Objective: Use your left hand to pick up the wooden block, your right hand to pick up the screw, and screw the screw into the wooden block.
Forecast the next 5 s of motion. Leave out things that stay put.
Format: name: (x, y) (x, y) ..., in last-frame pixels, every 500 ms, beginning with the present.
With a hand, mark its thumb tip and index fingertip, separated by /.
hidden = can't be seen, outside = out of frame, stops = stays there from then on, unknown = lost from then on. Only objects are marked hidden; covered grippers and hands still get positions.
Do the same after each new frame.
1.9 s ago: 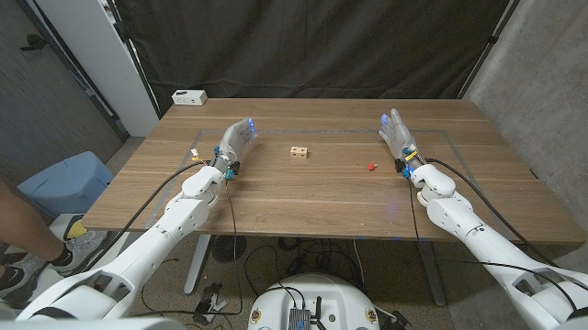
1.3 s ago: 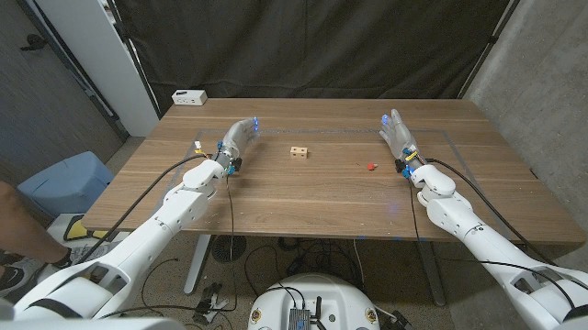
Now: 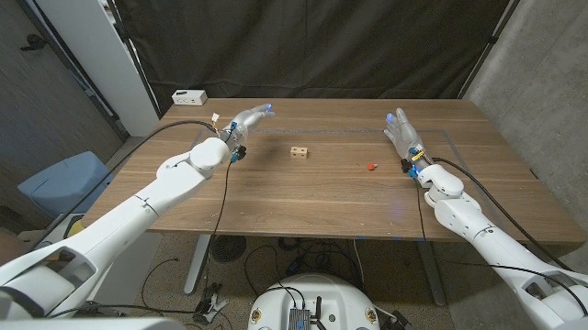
left hand: (265, 114)/(269, 105) (273, 116)/(276, 105) (278, 118)/(281, 107) (282, 119)/(285, 108) (284, 122)/(288, 110) (285, 124)/(291, 113) (287, 127)/(293, 115) (288, 131)/(295, 120) (289, 137)/(298, 126) (292, 144)/(301, 130) (295, 149)/(302, 134)
right hand: (400, 109)/(390, 115) (403, 109)/(392, 114) (405, 109)/(394, 114) (407, 110)/(397, 115) (409, 111)/(399, 115) stops

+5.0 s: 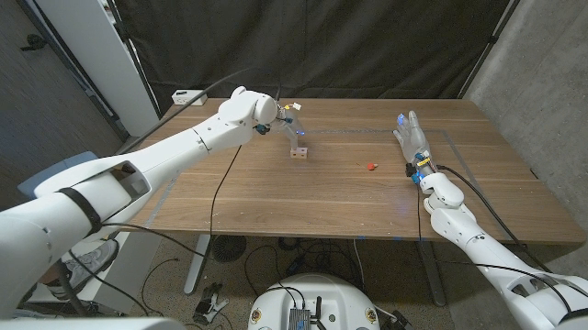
left hand: (295, 149)/(302, 134) (296, 153)/(303, 136) (297, 155)/(304, 140) (297, 156)/(305, 142) (298, 157)/(305, 143) (298, 159)/(306, 145) stops

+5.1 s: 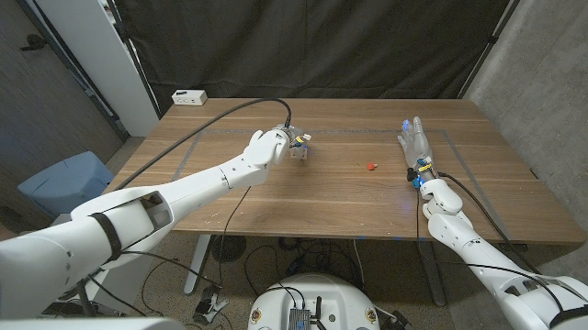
wooden block with holes: (299, 152) (300, 153) (300, 153) (302, 150) (304, 145) (307, 140) (310, 137) (314, 133) (320, 128) stops
left hand: (300, 159)/(306, 148) (300, 159)/(305, 149) (300, 159)/(305, 149) (300, 155)/(306, 146) (303, 150)/(307, 141) (304, 146)/(310, 136) (306, 143)/(312, 132) (310, 140)/(315, 128) (317, 137)/(321, 123) stops

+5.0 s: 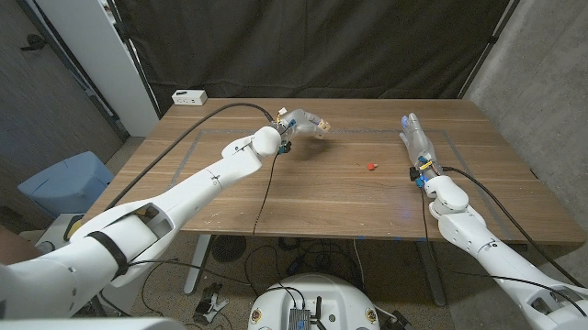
right hand: (412, 114)/(404, 117) (408, 113)/(404, 115) (400, 118)/(401, 117) (392, 125)/(399, 121) (389, 131)/(398, 123) (385, 137)/(395, 125) (383, 142)/(391, 129) (384, 148)/(388, 133) (384, 152)/(384, 135) (381, 154)/(377, 135) (379, 157)/(370, 135)

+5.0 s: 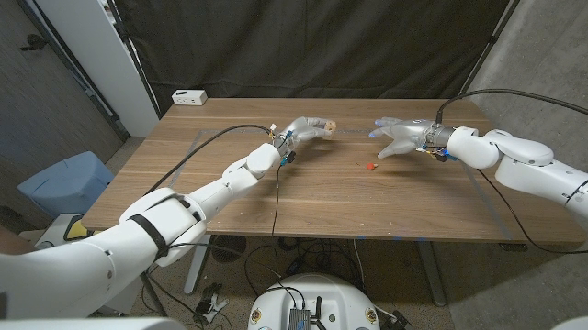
right hand: (379, 157)/(370, 135) (379, 160)/(367, 138) (379, 164)/(365, 141) (378, 167)/(364, 144) (377, 169)/(363, 147) (376, 171)/(362, 149) (376, 173)/(362, 152) (375, 174)/(361, 154) stops

